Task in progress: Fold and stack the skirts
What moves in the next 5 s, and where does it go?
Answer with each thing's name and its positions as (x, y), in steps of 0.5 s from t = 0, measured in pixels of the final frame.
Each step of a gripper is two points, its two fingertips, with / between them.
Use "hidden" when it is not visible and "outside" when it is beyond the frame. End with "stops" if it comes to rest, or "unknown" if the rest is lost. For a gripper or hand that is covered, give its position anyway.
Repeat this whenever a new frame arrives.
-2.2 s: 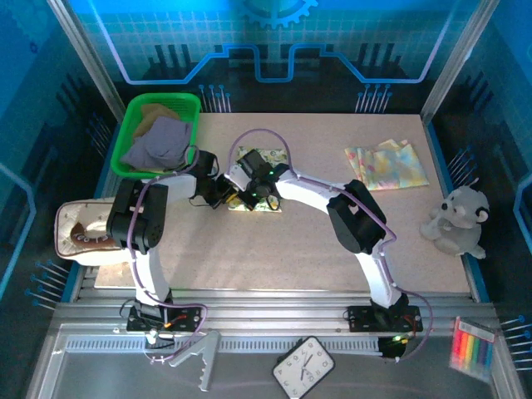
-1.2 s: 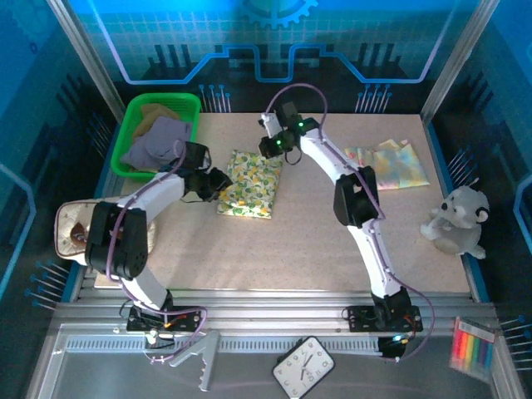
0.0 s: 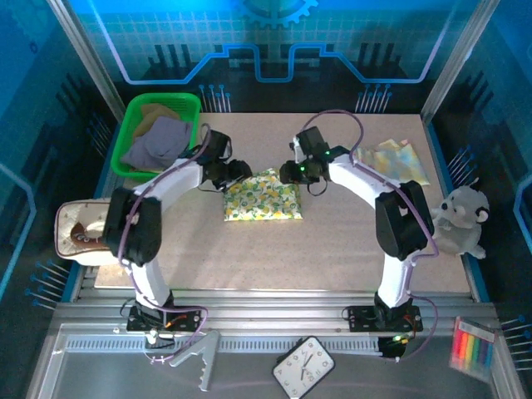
lemon print cloth: (262, 197) (262, 197) (262, 196) (257, 193) (257, 191) (254, 191) (252, 192) (251, 192) (250, 191) (253, 188) (285, 173)
robot's left gripper: (237, 185)/(248, 178) (213, 194)/(232, 175) (213, 192)/(233, 173) (225, 183)/(244, 166) (226, 200)/(245, 183) (222, 199)/(240, 182) (222, 189)/(238, 170) (227, 193)/(242, 174) (226, 194)/(242, 174) (221, 194)/(236, 174) (229, 183)/(241, 163)
robot's right gripper: (283, 178)/(294, 178) (280, 181)/(292, 179) (280, 177)/(280, 177) (264, 168)/(265, 167) (262, 168)/(262, 168) (256, 168)/(260, 167) (266, 163)/(284, 162) (265, 175)/(284, 177) (265, 179)/(276, 183) (268, 182)/(268, 182) (301, 159)/(301, 159)

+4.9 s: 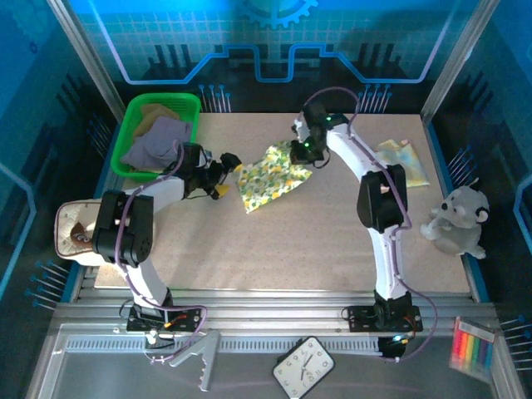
lemon print cloth: (272, 175) (337, 165) (362, 156) (369, 153) (373, 152) (377, 155) (383, 160) (389, 165) stops
robot's left gripper: (228, 187)/(240, 167) (229, 181)/(241, 161) (227, 182)/(240, 161) (229, 180)/(242, 159) (229, 180)/(242, 160) (229, 182)/(243, 162) (227, 187)/(241, 166) (227, 187)/(242, 166) (226, 187)/(241, 167) (224, 186)/(239, 166) (205, 170)/(223, 151)
robot's right gripper: (293, 164)/(293, 164) (356, 153)/(357, 152) (380, 135)/(381, 135) (385, 135)/(385, 135) (390, 135)/(390, 134) (405, 140)/(405, 140) (405, 159)/(405, 159) (416, 161)/(416, 161) (415, 153)/(445, 148) (374, 156)/(401, 159) (377, 160)/(404, 164)

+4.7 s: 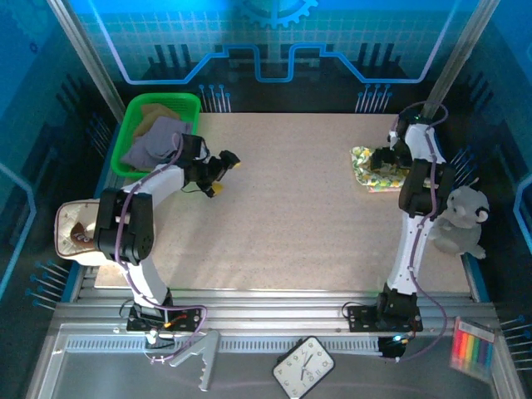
purple cloth: (160, 145) (160, 145) (160, 145) (160, 143) (153, 123) (228, 144) (291, 192) (295, 199) stops
robot's left gripper: (222, 187)/(237, 166) (181, 143)/(204, 126) (141, 159)/(165, 144) (162, 150)/(163, 150) (147, 64)/(147, 64) (225, 69)/(225, 69) (312, 182)/(313, 183) (252, 191)/(274, 199) (268, 214)/(292, 222) (272, 221)/(297, 232) (275, 222)/(299, 233)
robot's right gripper: (376, 170)/(402, 173) (376, 141)/(405, 146) (357, 143)/(385, 151) (360, 144)/(388, 154) (362, 136)/(388, 147) (351, 131)/(375, 138) (344, 150)/(366, 160) (334, 168)/(352, 185) (337, 199)/(348, 219) (332, 197)/(336, 211) (333, 193)/(333, 194)

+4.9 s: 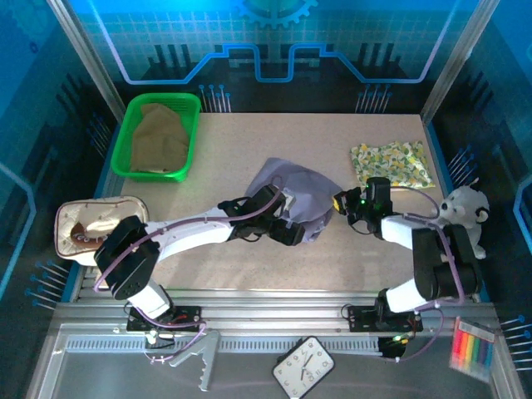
purple cloth: (295, 199) (302, 196) (303, 190) (303, 189) (300, 174) (296, 155) (292, 137) (285, 123) (277, 109) (271, 116) (276, 185)
robot's left gripper: (274, 222)/(299, 234) (279, 216)/(304, 227) (281, 207)/(305, 216) (292, 213)/(303, 217) (308, 211)/(313, 213) (279, 192)/(279, 192) (225, 106)/(226, 106) (223, 72)/(223, 73) (218, 25)/(218, 26) (225, 124)/(225, 124) (186, 180)/(220, 181)
robot's right gripper: (333, 198)/(333, 198) (317, 154)/(317, 154) (295, 123)/(295, 123) (293, 121)/(293, 122) (293, 122)/(293, 123) (320, 113)/(321, 114) (336, 82)/(337, 83) (340, 71)/(340, 72) (325, 31)/(326, 32) (315, 123)/(315, 123) (310, 189)/(332, 203)

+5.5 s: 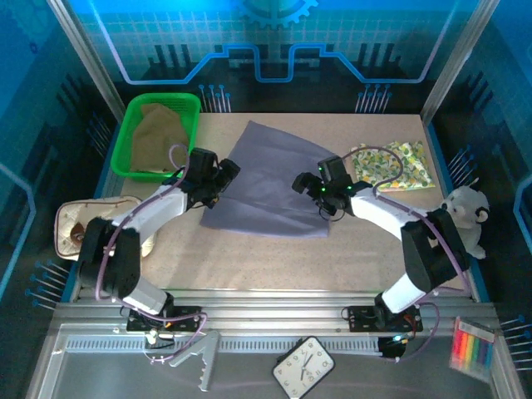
purple cloth: (274, 185) (272, 185) (269, 190) (269, 190) (269, 190) (269, 190) (269, 190) (269, 190) (270, 183) (271, 172) (270, 166)
robot's left gripper: (218, 194)/(235, 172) (214, 219)/(226, 194) (200, 231)/(214, 205) (197, 249)/(207, 236) (202, 244)/(208, 237) (202, 228)/(202, 228) (202, 227)/(203, 227) (203, 228)/(203, 228) (203, 228)/(203, 228) (202, 182)/(202, 181) (219, 131)/(220, 131)
robot's right gripper: (298, 186)/(320, 202) (298, 198)/(319, 214) (301, 190)/(323, 207) (307, 187)/(329, 204) (307, 188)/(329, 204) (322, 206)/(344, 221) (328, 232)/(335, 239) (319, 231)/(326, 238) (320, 231)/(321, 231) (328, 204)/(328, 204) (328, 173)/(328, 173)

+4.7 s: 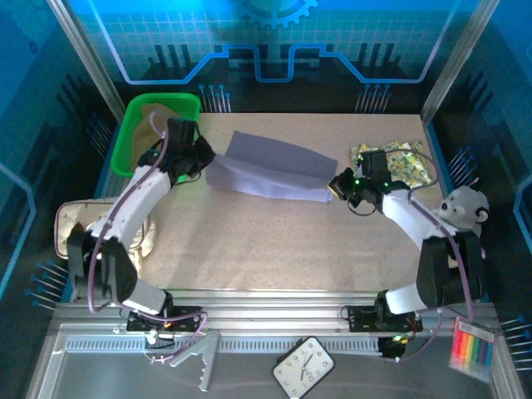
purple cloth: (271, 169) (269, 165) (269, 162) (269, 160) (269, 159) (270, 159) (271, 160) (271, 162) (272, 168) (271, 183) (271, 193)
robot's left gripper: (209, 156)/(209, 155) (222, 128)/(222, 128) (223, 120)/(224, 120) (224, 123)/(224, 123) (229, 121)/(229, 121) (229, 121)/(232, 120) (221, 124)/(239, 110) (240, 141)/(256, 125) (237, 173)/(252, 156) (234, 189)/(250, 170) (247, 169)/(260, 149)
robot's right gripper: (330, 186)/(330, 187) (330, 173)/(330, 174) (330, 167)/(330, 167) (329, 164)/(330, 164) (330, 165)/(330, 165) (329, 160)/(332, 164) (327, 140)/(341, 160) (298, 149)/(314, 167) (297, 166)/(314, 181) (293, 172)/(311, 188) (278, 161)/(294, 178)

